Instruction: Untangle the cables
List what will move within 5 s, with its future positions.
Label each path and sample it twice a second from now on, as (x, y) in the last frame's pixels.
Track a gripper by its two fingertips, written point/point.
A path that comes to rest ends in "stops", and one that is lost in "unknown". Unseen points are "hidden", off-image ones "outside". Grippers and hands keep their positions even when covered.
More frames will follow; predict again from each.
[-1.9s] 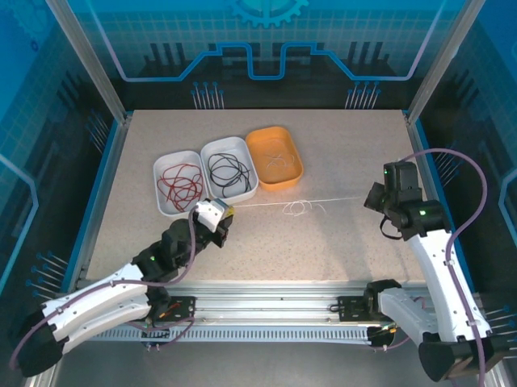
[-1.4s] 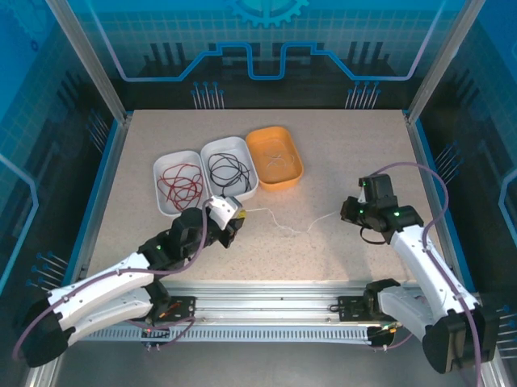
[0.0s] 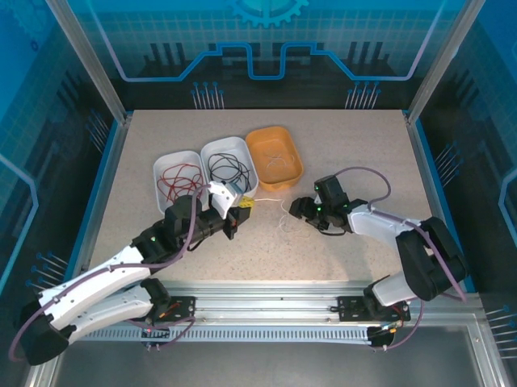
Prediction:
long white cable: (279, 211) (281, 199) (283, 186) (267, 171) (256, 154) (267, 131) (271, 136) (273, 147) (275, 159) stops
thin coiled white cable: (291, 228) (289, 228) (288, 228) (285, 231) (284, 233) stops
robot's left gripper: (253, 203)/(253, 203) (259, 191)/(259, 191) (265, 157)/(265, 157) (255, 144)/(255, 144) (222, 132)/(222, 132) (240, 100)/(240, 100) (257, 112)/(257, 112) (265, 130)/(265, 130) (260, 146)/(260, 146) (256, 150)/(264, 154) (258, 149)/(277, 157)
robot's right gripper: (293, 212)/(306, 219) (276, 207)/(288, 215) (283, 213)/(297, 219) (289, 215)/(303, 220) (286, 228)/(302, 230) (285, 226)/(302, 228) (292, 222)/(310, 224) (296, 219)/(318, 222) (304, 214)/(327, 219) stops

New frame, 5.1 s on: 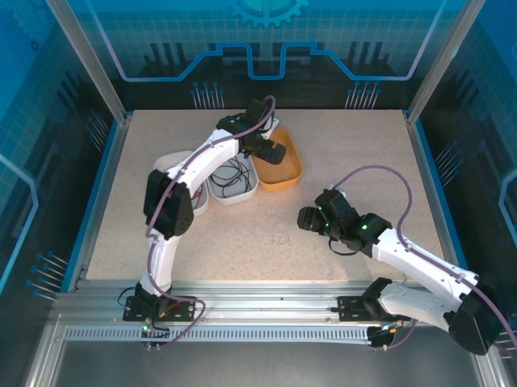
thin coiled white cable: (280, 233) (280, 233) (280, 233) hidden hidden hidden hidden (283, 209) (281, 191) (278, 160) (276, 162)
robot's left gripper: (254, 146)/(277, 156) (220, 146)/(249, 153) (196, 173)/(225, 176) (169, 190)/(200, 186) (160, 196)/(190, 189) (156, 198)/(186, 190) (156, 198)/(186, 190) (156, 198)/(186, 190) (163, 199)/(193, 193) (183, 197)/(212, 196) (185, 195)/(213, 194)
robot's right gripper: (304, 217)/(326, 222) (293, 221)/(316, 223) (275, 225)/(298, 224) (268, 231)/(289, 228) (266, 243)/(281, 239) (273, 246)/(278, 245) (279, 238)/(279, 238) (294, 220)/(294, 220) (292, 191)/(292, 191) (287, 174)/(287, 174) (280, 158)/(280, 158)

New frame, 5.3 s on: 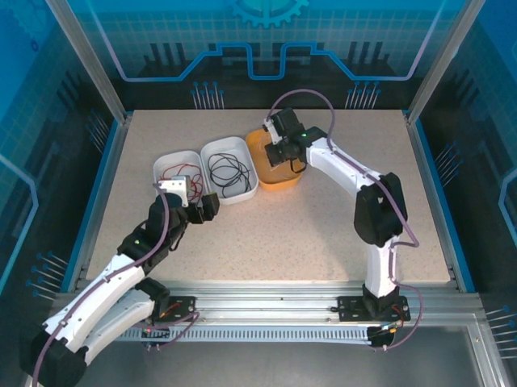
robot's left gripper: (184, 195)/(213, 194) (183, 195)/(211, 194) (181, 195)/(210, 194) (167, 198)/(197, 194) (149, 203)/(177, 193) (157, 184)/(185, 181) (171, 182)/(197, 184) (172, 179)/(198, 180) stops
robot's right gripper: (274, 153)/(274, 153) (270, 161)/(276, 158) (279, 152)/(293, 146) (312, 175)/(343, 168) (343, 192)/(375, 193) (352, 191)/(383, 194) (353, 191)/(384, 193) (353, 191)/(384, 194) (346, 188)/(375, 189) (340, 185)/(368, 184) (332, 178)/(358, 173)

